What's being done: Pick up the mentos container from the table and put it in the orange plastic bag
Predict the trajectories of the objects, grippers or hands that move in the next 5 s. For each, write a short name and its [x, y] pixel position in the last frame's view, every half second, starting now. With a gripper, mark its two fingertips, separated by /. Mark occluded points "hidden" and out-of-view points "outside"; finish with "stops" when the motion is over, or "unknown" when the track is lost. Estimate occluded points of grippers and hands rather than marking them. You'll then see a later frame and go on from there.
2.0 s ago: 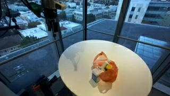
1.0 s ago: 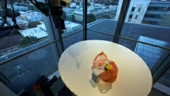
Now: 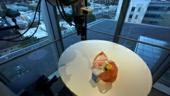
blue and white mentos container: [96, 75] [96, 75] [96, 75] [96, 75] [96, 75] [96, 75] [96, 75] [96, 75] [96, 75] [96, 75] [96, 71]
gripper: [83, 40]/[79, 36] [83, 41]/[80, 36] [90, 47]/[86, 42] [96, 56]/[92, 49] [98, 61]/[92, 54] [98, 63]/[92, 55] [98, 68]/[92, 60] [99, 72]/[93, 64] [99, 75]/[93, 66] [99, 76]/[93, 68] [98, 76]/[94, 70]

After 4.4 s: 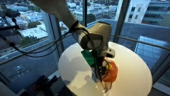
blue and white mentos container: [96, 75] [96, 72] [95, 68] [96, 61] [99, 57] [100, 59] [99, 61] [99, 63] [100, 64] [100, 64] [101, 63]
gripper: [99, 76]/[93, 68] [98, 76]/[94, 70] [98, 71]/[93, 65] [99, 61]/[95, 56] [101, 57]/[97, 52] [103, 59]/[99, 55] [102, 63]/[98, 59] [102, 64]/[98, 59] [102, 64]/[97, 59] [101, 67]/[96, 61] [101, 66]/[96, 59]

